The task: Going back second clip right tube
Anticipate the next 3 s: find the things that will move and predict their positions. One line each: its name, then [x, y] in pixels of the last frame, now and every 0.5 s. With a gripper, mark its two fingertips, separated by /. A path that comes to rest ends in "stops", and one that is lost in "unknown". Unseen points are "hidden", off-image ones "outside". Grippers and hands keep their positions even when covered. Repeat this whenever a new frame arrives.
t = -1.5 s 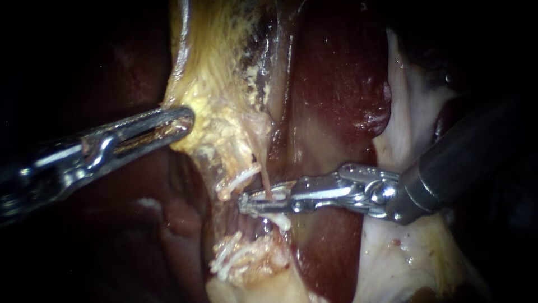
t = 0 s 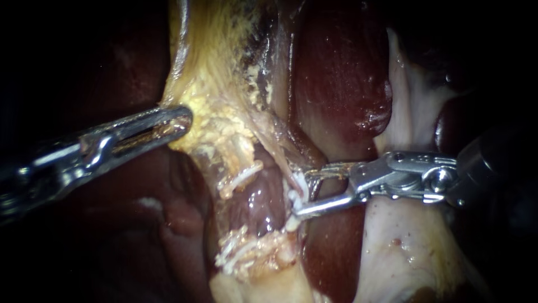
white surgical clip: [300, 189] [287, 193] [274, 196] [264, 199] [263, 201] [269, 202] [274, 202]
yellowish gallbladder tissue: [221, 80] [221, 80] [221, 80] [221, 80] [221, 80] [232, 80] [244, 80]
left gripper: [190, 113]/[187, 125] [190, 113]/[187, 125] [190, 113]/[187, 125] [190, 113]/[187, 125] [190, 113]/[187, 125] [211, 111]/[208, 122] [232, 109]/[229, 120]
right gripper: [303, 173]/[295, 214] [295, 175]/[288, 213] [286, 176]/[282, 213] [284, 173]/[283, 212] [307, 157]/[313, 207] [313, 151]/[320, 204] [314, 148]/[321, 201]

